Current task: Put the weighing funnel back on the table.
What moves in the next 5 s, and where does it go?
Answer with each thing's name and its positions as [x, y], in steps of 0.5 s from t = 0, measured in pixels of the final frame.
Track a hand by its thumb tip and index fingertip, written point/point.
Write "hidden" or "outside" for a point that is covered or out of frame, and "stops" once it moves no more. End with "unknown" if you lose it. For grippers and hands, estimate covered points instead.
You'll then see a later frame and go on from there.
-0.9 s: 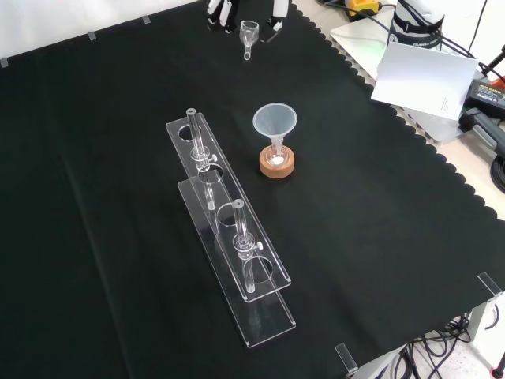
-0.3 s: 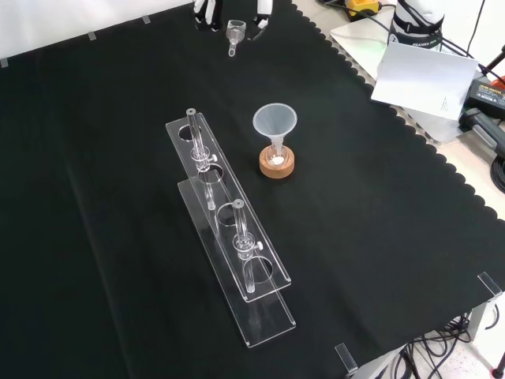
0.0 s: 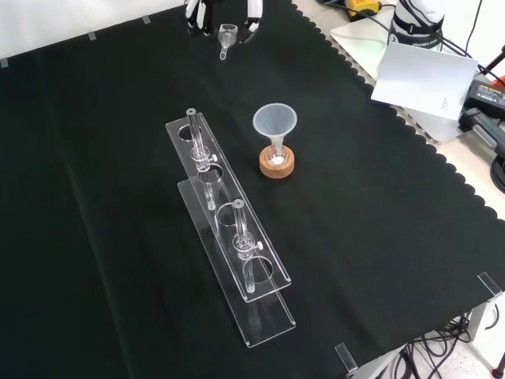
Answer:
clear glass weighing funnel: [226, 38] [208, 44] [187, 65] [173, 85] [174, 104] [176, 116] [176, 122] [175, 129] [175, 131] stops
white and black robot hand: [240, 42]/[213, 32] [221, 48]/[194, 39] [200, 68]/[174, 61] [187, 88]/[161, 83] [187, 106]/[162, 102] [189, 118]/[164, 115] [189, 124]/[163, 121] [188, 130]/[163, 128] [191, 128]/[156, 127] [196, 122]/[146, 121] [200, 118]/[138, 117]

